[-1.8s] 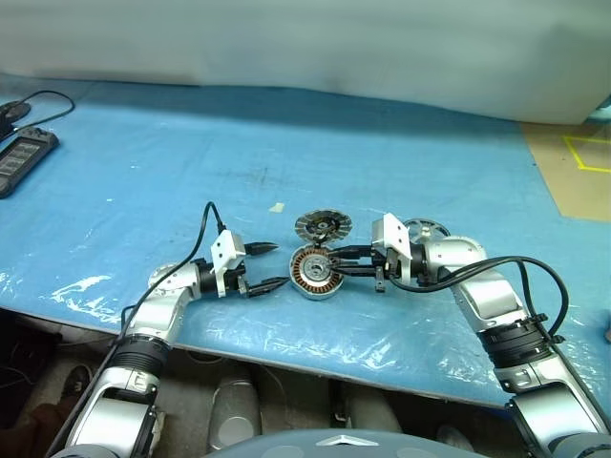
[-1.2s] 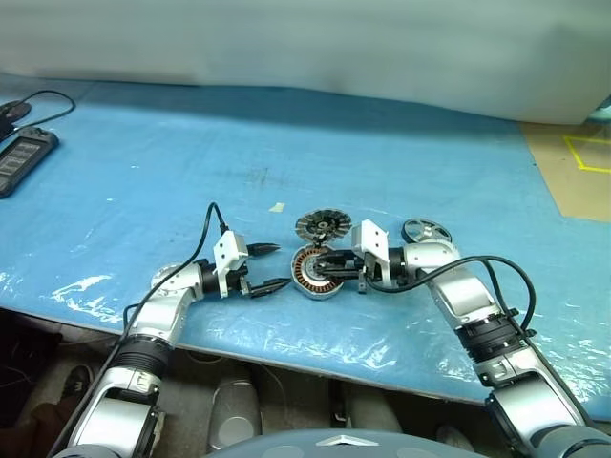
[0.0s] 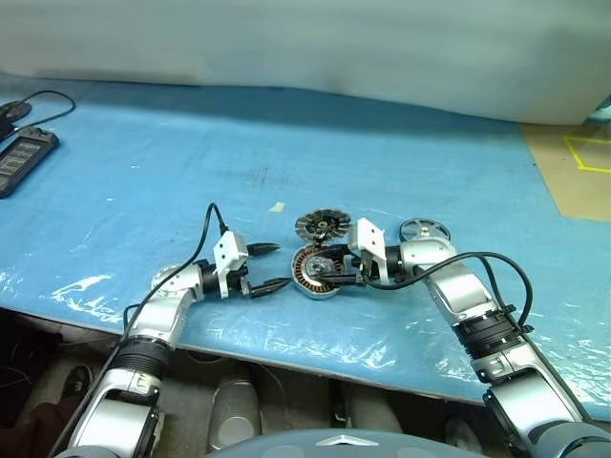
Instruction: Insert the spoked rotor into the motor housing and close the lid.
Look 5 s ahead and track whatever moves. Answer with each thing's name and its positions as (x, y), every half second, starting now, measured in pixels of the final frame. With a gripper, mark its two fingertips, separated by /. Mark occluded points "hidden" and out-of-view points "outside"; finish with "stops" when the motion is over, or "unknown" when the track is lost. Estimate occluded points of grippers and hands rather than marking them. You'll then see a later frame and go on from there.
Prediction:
right gripper: (312, 253)/(314, 278) (311, 260)/(312, 269) (311, 264)/(312, 267) (313, 265)/(314, 268) (315, 265)/(316, 269) (315, 266)/(316, 269) (315, 265)/(316, 268) (318, 265)/(319, 268) (321, 264)/(322, 267) (317, 264)/(318, 267) (313, 264)/(314, 267)

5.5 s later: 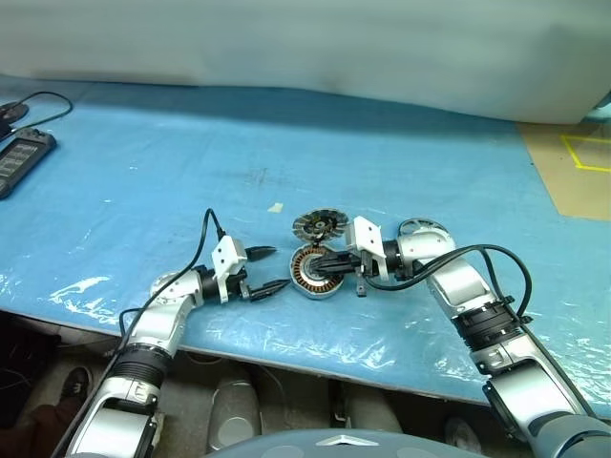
right gripper: (309, 263)/(310, 267) (308, 267)/(309, 270) (370, 224)/(371, 227) (423, 197)/(414, 215) (437, 219)/(428, 237) (434, 229)/(425, 247) (434, 228)/(423, 250) (436, 224)/(419, 255) (437, 222)/(421, 252) (435, 224)/(420, 253) (435, 226)/(422, 247)

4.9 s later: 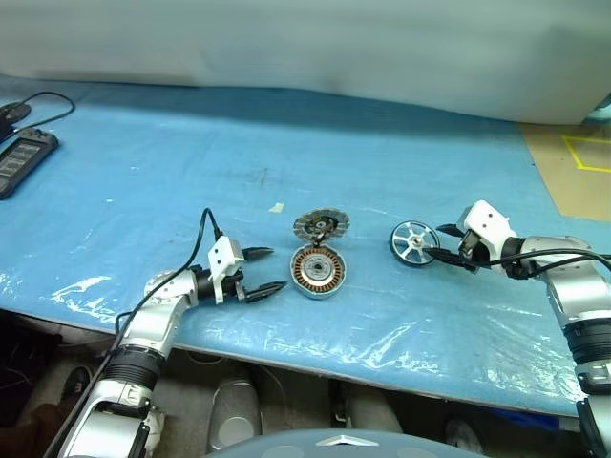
spoked rotor: (414, 243) (411, 240) (414, 239) (414, 243) (414, 243) (413, 242) (412, 244) (404, 242) (378, 247) (345, 259) (332, 262)
right gripper: (435, 228)/(422, 249) (433, 218)/(420, 239) (428, 212)/(415, 236) (424, 225)/(413, 249) (421, 230)/(411, 251) (418, 232)/(410, 249) (416, 237)/(410, 251) (409, 234)/(404, 249) (384, 236)/(380, 254) (350, 247)/(349, 266) (335, 249)/(335, 270)

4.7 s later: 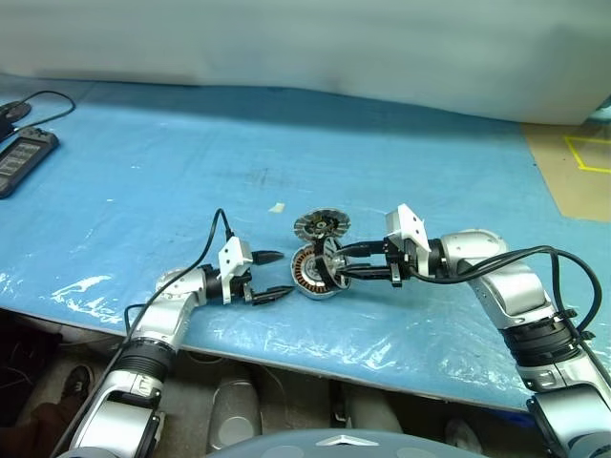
round silver motor lid: (322, 225) (322, 225) (322, 225) (322, 225) (322, 226) (323, 226) (323, 226) (321, 226) (320, 227) (317, 243) (313, 267)
spoked rotor: (332, 263) (330, 262) (318, 267) (317, 268) (318, 269) (319, 269) (319, 269) (318, 269) (317, 269) (318, 270) hidden
left gripper: (284, 256)/(296, 287) (284, 255)/(296, 287) (284, 255)/(296, 287) (280, 254)/(292, 287) (277, 255)/(289, 287) (276, 256)/(288, 288) (276, 256)/(289, 288) (276, 256)/(288, 288) (274, 254)/(287, 285) (271, 251)/(284, 281) (268, 250)/(282, 281)
right gripper: (336, 251)/(336, 271) (335, 248)/(334, 270) (332, 244)/(330, 272) (321, 253)/(321, 266) (316, 257)/(316, 261) (318, 256)/(318, 260) (321, 257)/(322, 261) (346, 247)/(346, 250) (350, 225)/(350, 228) (321, 233)/(322, 237) (318, 265)/(318, 268)

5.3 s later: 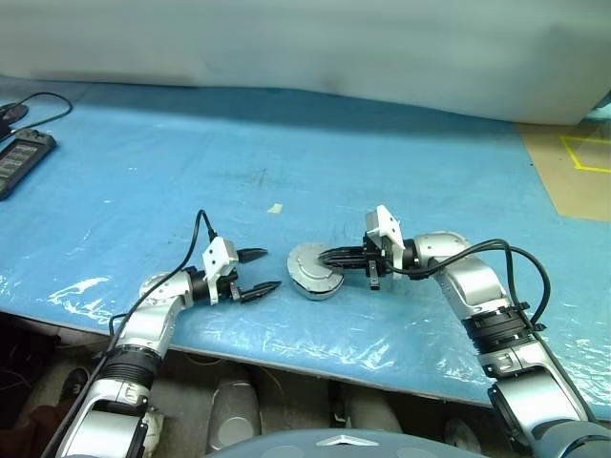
left gripper: (268, 251)/(282, 282) (268, 252)/(282, 283) (268, 252)/(282, 283) (269, 252)/(282, 283) (269, 252)/(282, 283) (269, 252)/(283, 283) (269, 254)/(283, 285) (269, 256)/(283, 286) (270, 257)/(284, 287) (270, 239)/(287, 262) (285, 244)/(295, 258)
right gripper: (318, 256)/(318, 260) (312, 242)/(308, 283) (309, 247)/(307, 281) (311, 247)/(310, 281) (312, 246)/(312, 281) (313, 246)/(314, 281) (313, 246)/(314, 279) (313, 245)/(315, 278) stops

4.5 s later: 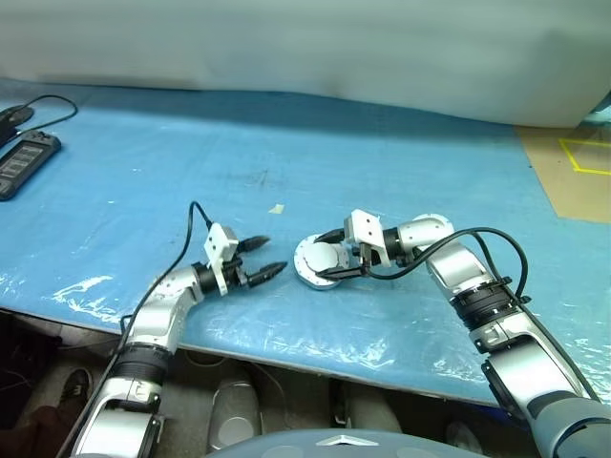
motor housing with copper coils: (322, 264) (322, 264) (323, 264) (325, 266) (326, 268) (327, 268) (327, 268) (327, 267) (321, 251) (309, 216) (302, 191)
round silver motor lid: (322, 260) (322, 260) (323, 260) (325, 262) (326, 263) (327, 263) (327, 263) (326, 262) (321, 247) (309, 212) (302, 188)
left gripper: (270, 239)/(287, 262) (285, 244)/(295, 258) (301, 250)/(302, 254) (303, 251)/(304, 254) (304, 250)/(305, 254) (305, 250)/(306, 254) (305, 250)/(306, 254) (304, 249)/(305, 253) (295, 237)/(298, 241) (273, 207)/(283, 211) (269, 191)/(273, 196)
right gripper: (313, 241)/(315, 275) (315, 241)/(316, 274) (316, 240)/(316, 274) (339, 236)/(334, 269) (365, 234)/(353, 259) (364, 262)/(355, 271) (348, 272)/(351, 275) (339, 269)/(347, 273) (336, 253)/(343, 260) (327, 217)/(332, 226) (321, 195)/(326, 205)

